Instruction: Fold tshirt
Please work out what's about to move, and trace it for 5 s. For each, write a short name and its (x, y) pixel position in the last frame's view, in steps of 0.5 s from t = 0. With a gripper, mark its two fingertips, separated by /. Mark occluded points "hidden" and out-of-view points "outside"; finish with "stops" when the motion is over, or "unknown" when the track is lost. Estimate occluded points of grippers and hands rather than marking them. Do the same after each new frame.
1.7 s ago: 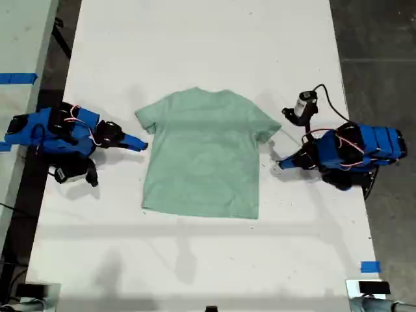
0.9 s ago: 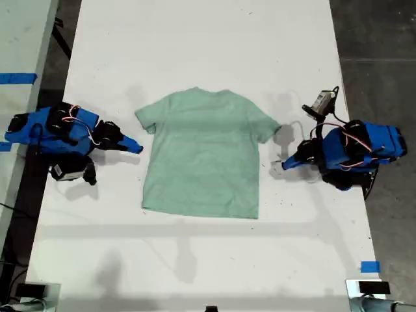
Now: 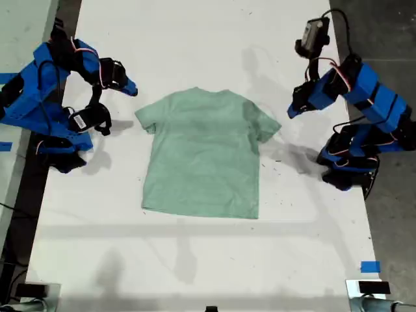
green t-shirt: (205, 151) (205, 151) (205, 151) (205, 151) (218, 148) (212, 150) (210, 152) stops
robot's left gripper: (134, 93)/(134, 93) (136, 90)/(136, 90) (137, 92)/(137, 92) (137, 93)/(137, 93) (137, 93)/(137, 93) (137, 93)/(137, 93) (139, 93)/(139, 93) (140, 94)/(145, 94) (140, 94)/(158, 96) (148, 100)/(165, 102) (149, 108)/(162, 110)
robot's right gripper: (291, 113)/(291, 113) (289, 102)/(278, 105) (284, 112)/(271, 116) (283, 121)/(270, 126) (283, 113)/(282, 113) (246, 107)/(245, 108) (217, 123)/(209, 127) (230, 113)/(218, 118) (242, 120)/(233, 125) (250, 124)/(242, 128) (259, 126)/(251, 130)

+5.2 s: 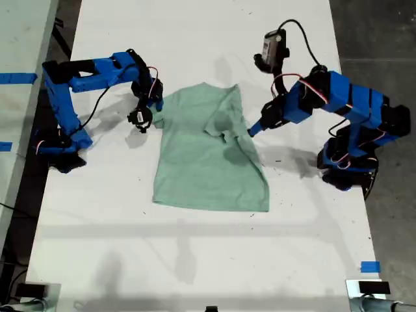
green t-shirt: (207, 150) (203, 148) (198, 147) (196, 147) (196, 147) (196, 147) (196, 147) (198, 147) (205, 147) (206, 149) (202, 148)
robot's left gripper: (152, 107)/(155, 108) (143, 92)/(143, 92) (180, 97)/(180, 97) (201, 105)/(211, 106) (184, 106)/(200, 109) (150, 145)/(153, 145) (146, 148)/(149, 148) (145, 148)/(147, 149) stops
robot's right gripper: (261, 127)/(254, 130) (264, 126)/(257, 129) (264, 126)/(257, 129) (264, 128)/(257, 131) (265, 138)/(256, 142) (263, 154)/(250, 163) (258, 164)/(245, 173) (255, 165)/(246, 171) (258, 164)/(257, 164) (245, 163)/(244, 163) (221, 172)/(213, 176)

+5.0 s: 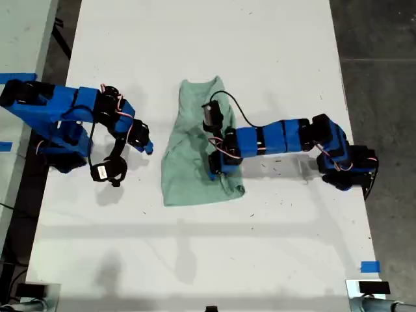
robot's left gripper: (144, 150)/(148, 151) (142, 151)/(150, 152) (139, 152)/(154, 155) (155, 172)/(171, 175) (159, 167)/(167, 168) (154, 162)/(154, 162) (182, 164)/(183, 164) (174, 154)/(190, 157) (155, 156)/(168, 158) (155, 173)/(169, 175) (163, 183)/(177, 186)
robot's right gripper: (221, 172)/(213, 176) (232, 148)/(215, 154) (247, 140)/(232, 145) (251, 141)/(236, 146) (256, 143)/(241, 148) (259, 144)/(246, 148) (259, 145)/(248, 148) (258, 148)/(247, 151) (258, 153)/(244, 159) (236, 167)/(218, 175) (229, 177)/(212, 186)

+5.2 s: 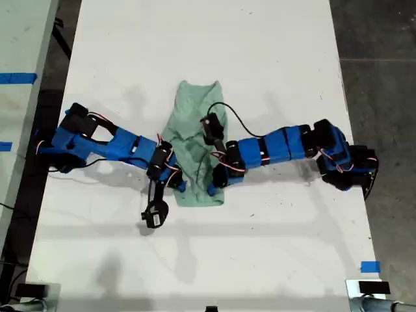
green t-shirt: (197, 144) (196, 147) (192, 158) (189, 158) (185, 149) (184, 145) stops
robot's left gripper: (167, 187)/(178, 190) (175, 195)/(175, 196) (174, 216)/(174, 216) (177, 183)/(177, 183) (175, 157)/(176, 157) (165, 143)/(166, 143) (144, 113)/(155, 105) (135, 124)/(139, 121) (137, 158)/(137, 158) stops
robot's right gripper: (230, 181)/(215, 190) (226, 188)/(225, 189) (229, 201)/(228, 202) (212, 166)/(212, 166) (203, 138)/(203, 138) (197, 125)/(196, 125) (207, 96)/(193, 96) (255, 102)/(247, 103) (278, 155)/(278, 155) (218, 156)/(218, 156) (192, 159)/(192, 159)

